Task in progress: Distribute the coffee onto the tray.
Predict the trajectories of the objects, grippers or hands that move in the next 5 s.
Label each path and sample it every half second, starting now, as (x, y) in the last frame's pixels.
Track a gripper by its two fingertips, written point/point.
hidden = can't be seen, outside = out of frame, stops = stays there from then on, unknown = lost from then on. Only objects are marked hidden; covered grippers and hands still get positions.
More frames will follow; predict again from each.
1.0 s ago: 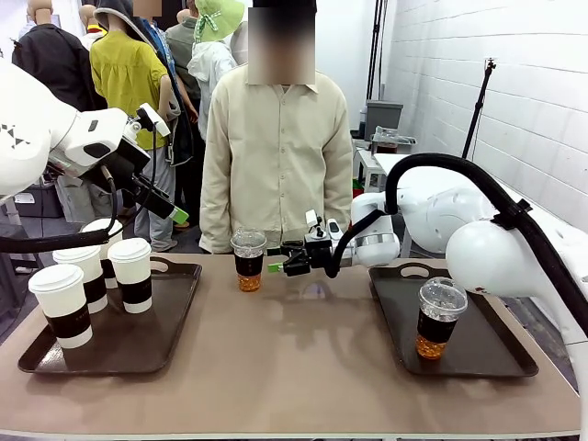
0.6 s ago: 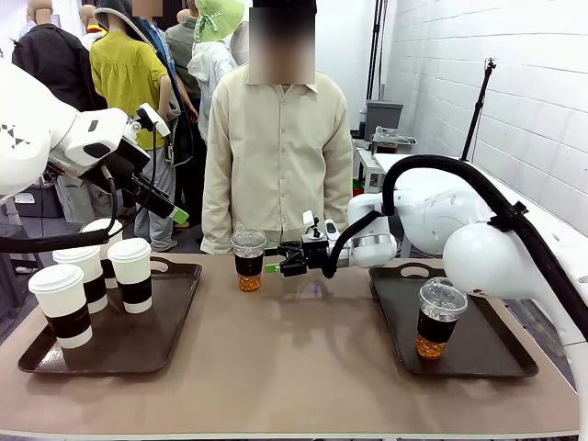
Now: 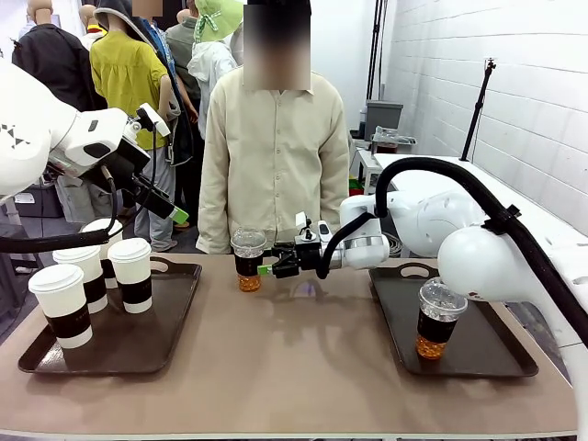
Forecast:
clear plastic iced coffee cup: (249, 261) (249, 261) (249, 261) (249, 259) (266, 244) (294, 228) (309, 236) (325, 245) (351, 246) (380, 246) (398, 261)
robot's right gripper: (259, 254)/(258, 269) (253, 251)/(252, 266) (249, 252)/(247, 265) (245, 255)/(244, 262) (259, 238)/(259, 245) (300, 225)/(301, 231) (323, 240)/(324, 247) (323, 245)/(324, 252) (344, 244)/(344, 251) (378, 246)/(378, 253) (396, 261)/(395, 269)

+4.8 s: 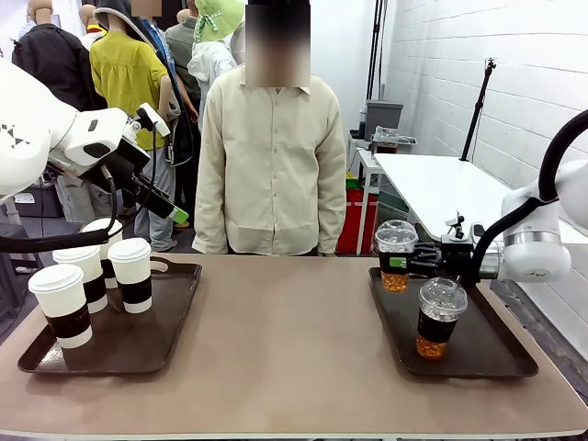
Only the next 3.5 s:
clear plastic iced coffee cup: (396, 255) (401, 269) (405, 275) (410, 276) stops
robot's right gripper: (392, 254)/(391, 262) (398, 268)/(397, 277) (402, 272)/(400, 282) (406, 272)/(404, 284) (413, 269)/(409, 284) (420, 271)/(416, 285) (429, 273)/(425, 286) (433, 276)/(428, 289)

